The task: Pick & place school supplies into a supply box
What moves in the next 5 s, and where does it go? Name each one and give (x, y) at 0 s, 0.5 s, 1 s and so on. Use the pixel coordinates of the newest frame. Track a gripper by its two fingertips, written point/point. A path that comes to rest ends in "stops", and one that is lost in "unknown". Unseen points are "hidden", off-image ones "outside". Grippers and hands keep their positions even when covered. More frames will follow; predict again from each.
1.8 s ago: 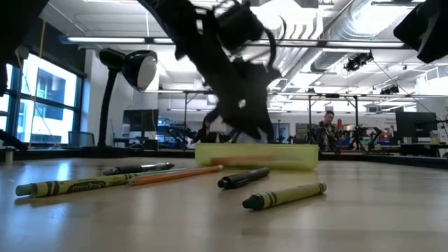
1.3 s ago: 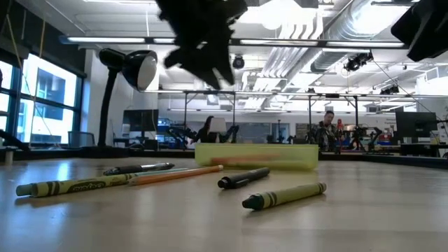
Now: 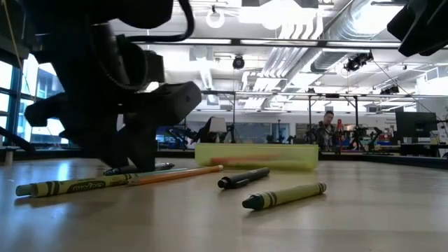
black pen: (139, 169) (141, 162) (144, 155) (157, 149) (211, 146) (255, 145) (258, 151) (261, 157) stops
robot's left gripper: (123, 178)/(149, 181) (105, 192)/(133, 191) (112, 197)/(116, 197) (177, 127)/(180, 127) (265, 123)/(268, 122) (251, 142)/(254, 142) (245, 142)/(256, 142) (247, 126)/(259, 122) (235, 60)/(250, 54) outside (179, 97)/(200, 85)
robot's right gripper: (433, 34)/(409, 51) (440, 32)/(414, 50) (439, 19)/(412, 40) (442, 11)/(412, 33) (440, 10)/(410, 32) (436, 10)/(407, 31) (435, 10)/(407, 31) (435, 10)/(407, 31) (428, 10)/(403, 32) (424, 8)/(400, 30) outside/(395, 18)

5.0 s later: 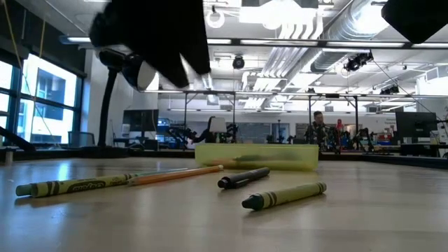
green crayon: (78, 185) (66, 183) (50, 180) (12, 174) (1, 171) hidden (5, 172) (8, 174) stops
green pencil: (133, 175) (103, 173) (73, 171) (47, 166) (29, 165) (58, 167) (84, 169) stops
orange pencil: (174, 175) (164, 173) (153, 172) (134, 170) (133, 170) (140, 171) (164, 174) (189, 178) (197, 178) stops
robot's left gripper: (180, 89)/(201, 76) (181, 132)/(203, 130) (179, 140)/(199, 142) (119, 87)/(132, 94) (40, 168)/(61, 167) (81, 163)/(101, 157) (127, 142)/(141, 134) (129, 149)/(141, 138) (163, 112)/(175, 96) (172, 98)/(183, 80) (171, 99)/(183, 81)
robot's right gripper: outside/(395, 18) outside/(396, 14) outside/(404, 23) outside/(421, 65) (441, 27)/(412, 50) (421, 24)/(395, 47) (424, 21)/(397, 45) (421, 22)/(394, 45) outside outside outside

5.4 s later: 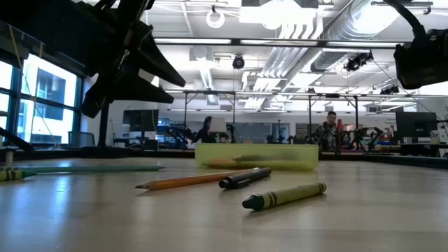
crayon with yellow-green wrapper: hidden hidden (398, 151) (305, 122) (283, 147) (280, 162) (278, 164) stops
dark green crayon: (284, 196) (284, 196) (284, 196) (284, 196) (284, 196) (284, 196) (284, 196) (284, 196) (284, 196) (281, 184) (275, 166)
robot's right gripper: outside outside (377, 150)/(377, 150) (270, 97)/(270, 97) (263, 127)/(263, 126) (260, 123)/(258, 120) (293, 102)/(282, 103) (322, 117)/(298, 119) (301, 203)/(278, 195) outside (253, 205)/(251, 204)

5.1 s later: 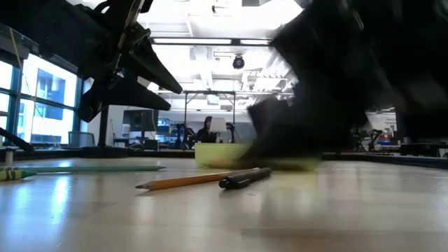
green pencil: (85, 169) (85, 169) (85, 169) (85, 169) (85, 169) (85, 169) (85, 169) (85, 169) (85, 169) (85, 169) (142, 148)
dark green crayon: (274, 164) (263, 76) (281, 134) (279, 153) (279, 161) stops
robot's left gripper: (168, 107)/(179, 88) (168, 107)/(179, 88) (168, 107)/(179, 88) (157, 120)/(169, 106) (148, 120)/(154, 112) (128, 144)/(130, 142) (121, 160)/(122, 158) (125, 173)/(128, 172) (121, 186)/(124, 188) (121, 187)/(121, 187) (177, 143)/(178, 143)
robot's right gripper: (244, 174)/(243, 173) (242, 73)/(242, 73) (264, 133)/(265, 133) (264, 128)/(265, 128) (264, 127)/(264, 128) (264, 127)/(264, 128) (264, 126)/(264, 128) (263, 125)/(264, 127) stops

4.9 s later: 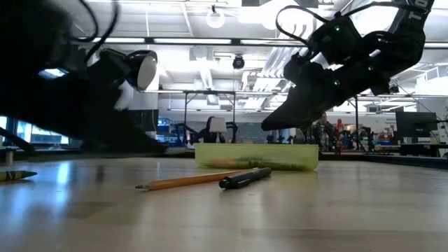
green crayon: (10, 175) (10, 175) (10, 175) (10, 175) (10, 175) (10, 175) (10, 175) (11, 176) (13, 177) (18, 174) (33, 168)
green pencil: (120, 153) (231, 127) (242, 145) (248, 159) stops
robot's left gripper: (159, 153)/(160, 153) (254, 131)/(255, 130) (262, 142)/(263, 142) (277, 137)/(283, 138) (255, 108)/(260, 107) (143, 55)/(145, 56) (57, 36)/(62, 25) outside (9, 191)/(14, 190) (2, 197)/outside (13, 191)/(13, 191)
robot's right gripper: (263, 124)/(263, 126) (272, 128)/(272, 130) (298, 107)/(300, 107) stops

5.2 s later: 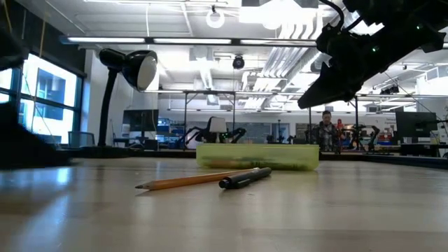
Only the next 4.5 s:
green crayon: (38, 165) (115, 149) (191, 133) (235, 134) (232, 157) (230, 161) stops
black pen with clip: (244, 178) (244, 178) (244, 178) (244, 178) (244, 178) (244, 178) (249, 178) (255, 178) (262, 179) (265, 179)
robot's left gripper: (58, 163)/(58, 163) (152, 95)/(154, 95) (246, 95)/(248, 94) (247, 137)/(250, 137) (243, 138)/(252, 136) (256, 56)/(261, 49) (241, 27)/(244, 17) (238, 31)/(240, 20) (231, 41)/(233, 31) (230, 42)/(233, 32)
robot's right gripper: (299, 104)/(300, 105) (297, 101)/(298, 103) (299, 103)/(300, 104) (302, 108)/(303, 109) (303, 109)/(303, 110) (314, 74)/(308, 80) (287, 104)/(272, 107) (261, 181)/(248, 175) (276, 190)/(264, 185) (316, 203)/(300, 195)

